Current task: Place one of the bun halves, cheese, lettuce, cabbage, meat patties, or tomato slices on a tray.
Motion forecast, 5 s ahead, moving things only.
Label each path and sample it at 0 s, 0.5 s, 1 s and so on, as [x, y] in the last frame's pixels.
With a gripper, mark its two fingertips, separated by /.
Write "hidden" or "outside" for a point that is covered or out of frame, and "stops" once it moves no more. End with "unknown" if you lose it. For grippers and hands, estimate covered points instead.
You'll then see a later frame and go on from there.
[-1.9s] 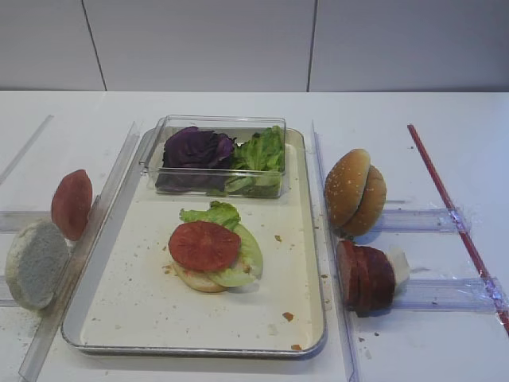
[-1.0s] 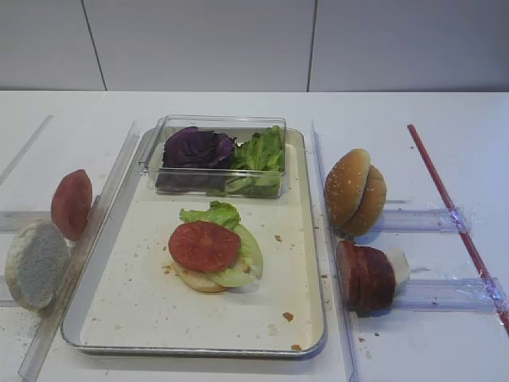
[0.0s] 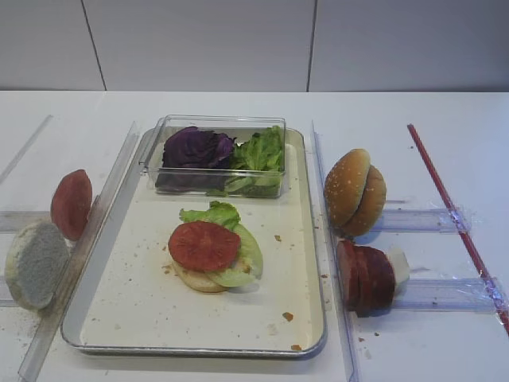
robot's right gripper: outside outside [491, 226]/outside [380, 239]/[437, 243] [315, 246]/[367, 246] [305, 254]/[355, 253] [300, 258]/[349, 258] [298, 264]/[345, 264] [304, 277]/[346, 276] [332, 278]/[351, 276] [339, 279]/[351, 278]

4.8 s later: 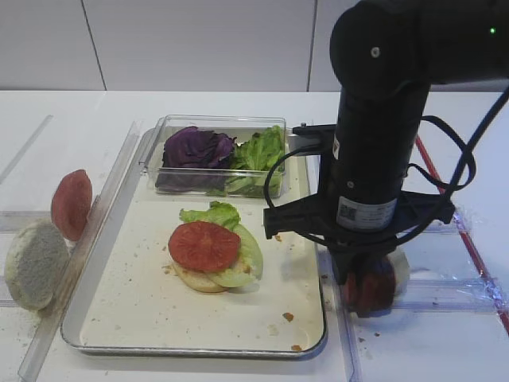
round pink meat slice: [348, 275] [350, 273] [351, 271] [341, 258] [322, 245] [253, 222] [190, 197] [193, 215] [194, 228] [193, 233] [199, 232]
robot's right gripper: [339, 277]/[350, 276] [341, 282]/[353, 281] [344, 273]/[356, 272] [337, 255]/[348, 254] [319, 247]/[331, 246] [234, 221]/[244, 222] [185, 204]/[194, 205] [199, 201]/[206, 204] [194, 224]/[200, 228] [196, 230]/[201, 233] [207, 233]/[213, 236]

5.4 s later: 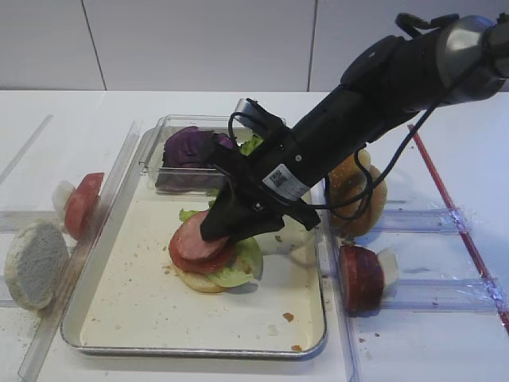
round pink meat slice: [202, 236] [209, 238] stops
robot's right gripper: [205, 233]/[221, 240] [201, 229]/[229, 243] [212, 225]/[242, 236] [236, 199]/[268, 206] [252, 152]/[285, 158] [271, 133]/[305, 136] [328, 107]/[363, 109] [448, 84]/[488, 87] [488, 130]/outside outside outside

